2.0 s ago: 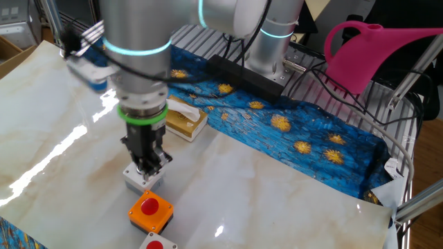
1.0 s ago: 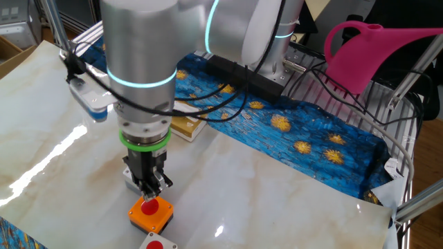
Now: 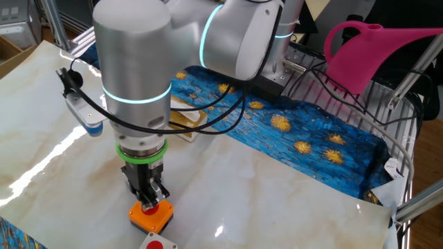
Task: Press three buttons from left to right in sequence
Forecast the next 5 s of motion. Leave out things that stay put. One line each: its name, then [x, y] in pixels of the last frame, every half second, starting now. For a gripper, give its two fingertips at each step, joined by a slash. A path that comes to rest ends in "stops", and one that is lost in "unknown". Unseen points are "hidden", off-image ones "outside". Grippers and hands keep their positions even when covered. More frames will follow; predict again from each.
gripper: [147, 208]/[147, 208] [147, 211]/[147, 211] [147, 212]/[147, 212] [150, 193]/[150, 193] [159, 197]/[159, 197] [168, 198]/[168, 198] stops

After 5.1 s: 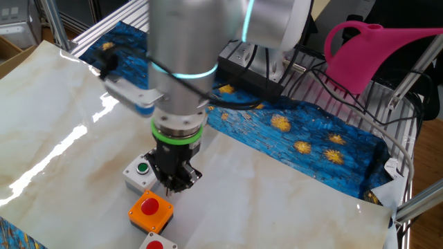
gripper: [170, 195]/[170, 195] [169, 196]/[169, 196] [169, 196]/[169, 196] [169, 196]/[169, 196] [169, 195]/[169, 195] [169, 196]/[169, 196] [169, 203]/[169, 203] [165, 219]/[165, 219] [157, 229]/[157, 229] [154, 237]/[154, 237] [153, 242]/[153, 242]

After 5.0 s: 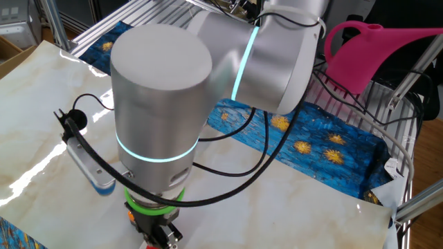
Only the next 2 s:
gripper: [153, 243]/[153, 243] [154, 248]/[154, 248] outside [159, 241]/[159, 241] [165, 200]/[165, 200]

